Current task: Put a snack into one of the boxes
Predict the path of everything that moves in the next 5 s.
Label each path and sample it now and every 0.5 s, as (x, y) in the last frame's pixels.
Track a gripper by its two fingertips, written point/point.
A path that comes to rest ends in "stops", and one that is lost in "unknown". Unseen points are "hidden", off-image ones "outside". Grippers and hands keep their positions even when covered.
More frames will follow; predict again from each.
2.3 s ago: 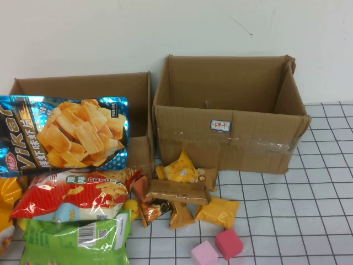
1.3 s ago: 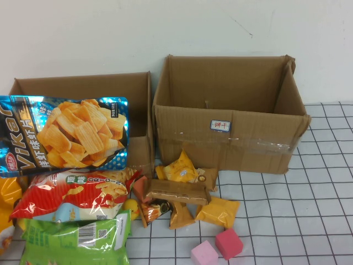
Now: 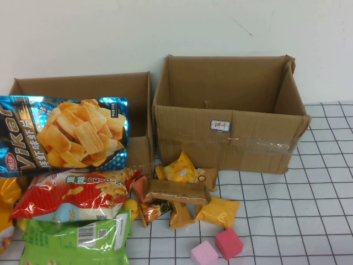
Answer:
blue shrimp chips bag: (62, 135) (62, 135) (62, 135) (62, 135) (62, 135) (61, 134) (63, 137) (65, 139) (58, 141) stops
robot's left gripper: (1, 168)/(1, 168) outside/(21, 129) (10, 56)/(42, 61) (41, 76)/(63, 89) (54, 62)/(65, 86) (66, 80)/(73, 102) (73, 92)/(75, 99) (75, 98)/(75, 98) (62, 62)/(62, 62) (60, 57)/(64, 64) (70, 82)/(87, 110)

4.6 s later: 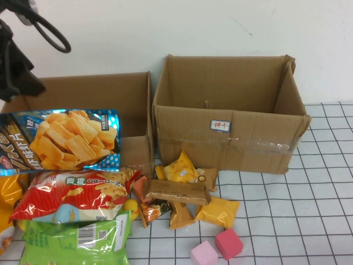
blue shrimp chips bag: (56, 141) (56, 141) (55, 113) (54, 85) (54, 56) (67, 98) (87, 122) (99, 136) stops
robot's left gripper: (59, 54)/(69, 73) (76, 90)/(91, 117) (104, 115)/(108, 127) (100, 96)/(103, 103) (81, 26)/(87, 34) (102, 66)/(110, 75) (71, 23)/(80, 30) (17, 71)/(17, 72) outside outside outside

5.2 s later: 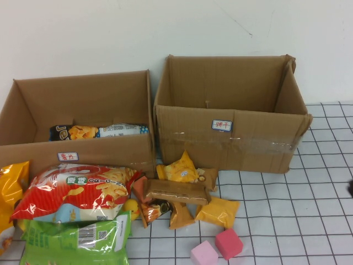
long brown snack bar: (177, 192) (177, 192) (177, 192) (177, 192) (177, 192) (177, 192) hidden hidden (161, 150) hidden hidden
robot's right gripper: outside (257, 200)/(257, 199) (192, 219)/(197, 181) (176, 208)/(182, 177) (165, 206)/(171, 175) (164, 204)/(169, 174) (160, 211)/(165, 186) (155, 193)/(156, 188) (153, 118)/(155, 114) (236, 52)/(246, 46) (252, 19)/(256, 17)

